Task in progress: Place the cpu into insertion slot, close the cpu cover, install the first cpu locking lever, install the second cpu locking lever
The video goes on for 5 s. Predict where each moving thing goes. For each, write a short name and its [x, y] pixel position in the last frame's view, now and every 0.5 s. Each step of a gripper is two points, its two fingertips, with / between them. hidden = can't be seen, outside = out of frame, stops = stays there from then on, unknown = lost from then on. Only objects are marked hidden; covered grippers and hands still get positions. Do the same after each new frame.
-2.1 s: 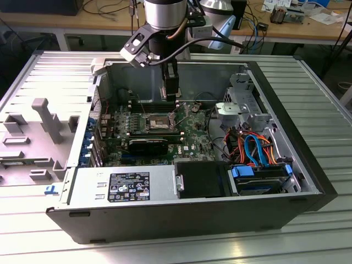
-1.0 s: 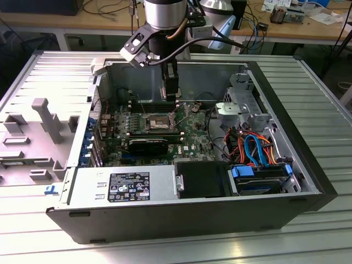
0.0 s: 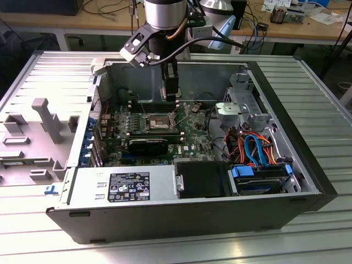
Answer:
square silver CPU chip: [171, 93] [170, 94] [169, 94] [169, 95] [169, 98] [169, 100] [168, 101] [168, 101] [168, 101] [168, 104] [167, 106]
gripper: [171, 100]/[169, 88] [170, 100]/[169, 89] [169, 101]/[168, 89] [169, 103]/[167, 92] [169, 105]/[167, 93] [169, 107]/[167, 95] [169, 107]/[167, 96] [169, 108]/[167, 96] [168, 108]/[167, 97] [168, 111]/[166, 99] [168, 112]/[166, 100]

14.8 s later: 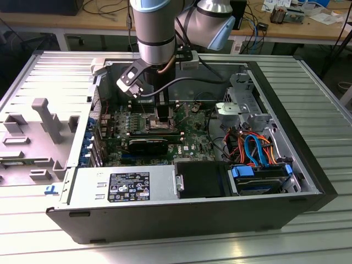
square silver CPU chip: [163, 114] [163, 114] [163, 115] [163, 115] [163, 116] [162, 117] [162, 117] [160, 118] stops
gripper: [164, 120]/[163, 109] [164, 121]/[163, 109] [164, 121]/[163, 109] [164, 122]/[163, 110] [164, 122]/[163, 110] [163, 122]/[162, 111] [162, 124]/[161, 112] [160, 124]/[159, 113] stops

